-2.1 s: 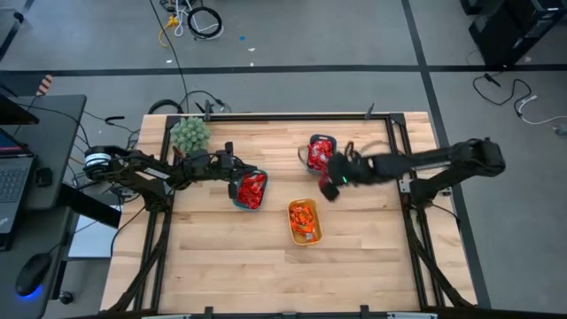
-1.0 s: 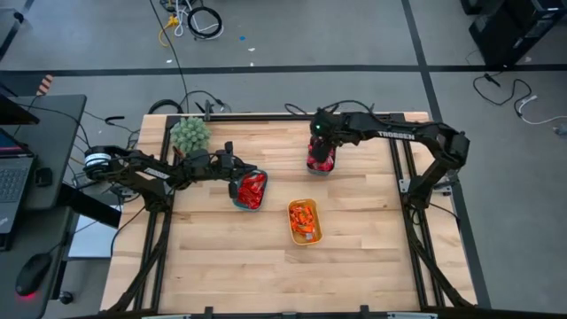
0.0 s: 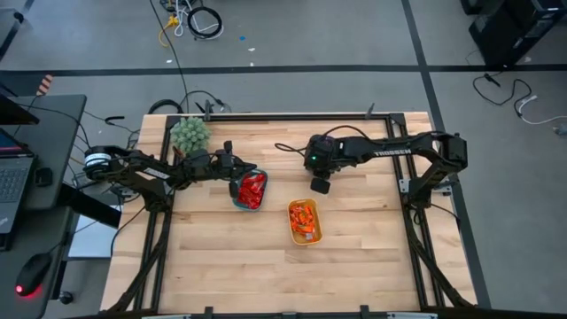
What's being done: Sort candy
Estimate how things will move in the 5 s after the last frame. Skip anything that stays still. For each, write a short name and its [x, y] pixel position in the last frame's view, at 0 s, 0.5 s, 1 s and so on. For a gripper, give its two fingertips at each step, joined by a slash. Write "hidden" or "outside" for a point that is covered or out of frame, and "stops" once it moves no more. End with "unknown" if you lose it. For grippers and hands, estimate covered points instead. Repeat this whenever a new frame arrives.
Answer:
gray tray of red and pink candies: hidden hidden [333, 166] [344, 183] stops
yellow tray of orange candies: [304, 222] [304, 222] [304, 222] [304, 222] [304, 222] [304, 221] [301, 208] [298, 194] [298, 185] [297, 177] [297, 177]
robot's left gripper: [257, 166]/[257, 166] [257, 166]/[257, 166] [257, 167]/[257, 167] [257, 167]/[257, 167] [257, 167]/[257, 167] [259, 173]/[259, 173] [261, 187]/[261, 187] [253, 215]/[253, 215] [257, 206]/[257, 206] [268, 204]/[268, 204] [269, 203]/[269, 203]
robot's right gripper: [315, 173]/[316, 169] [319, 175]/[319, 173] [332, 189]/[332, 189] [348, 206]/[348, 206] [342, 214]/[342, 206] [313, 255]/[313, 254] [303, 236]/[303, 235] [297, 215]/[297, 215] [298, 207]/[298, 207] [294, 200]/[294, 200] [297, 201]/[297, 201]

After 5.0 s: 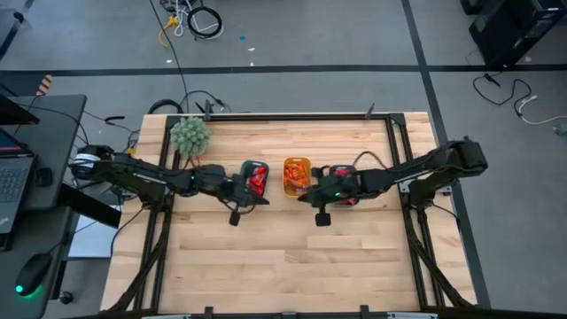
robot's left gripper: [269, 203]/[269, 203] [260, 192]/[260, 192] [246, 181]/[246, 181] [232, 175]/[232, 175] [218, 164]/[218, 164] [218, 162]/[218, 163] [213, 154]/[213, 154] [218, 164]/[218, 164] stops
robot's right gripper: [297, 201]/[297, 201] [327, 180]/[327, 180] [341, 178]/[341, 178] [349, 174]/[349, 174] [353, 167]/[353, 167] [356, 163]/[356, 163] [356, 159]/[356, 159] stops

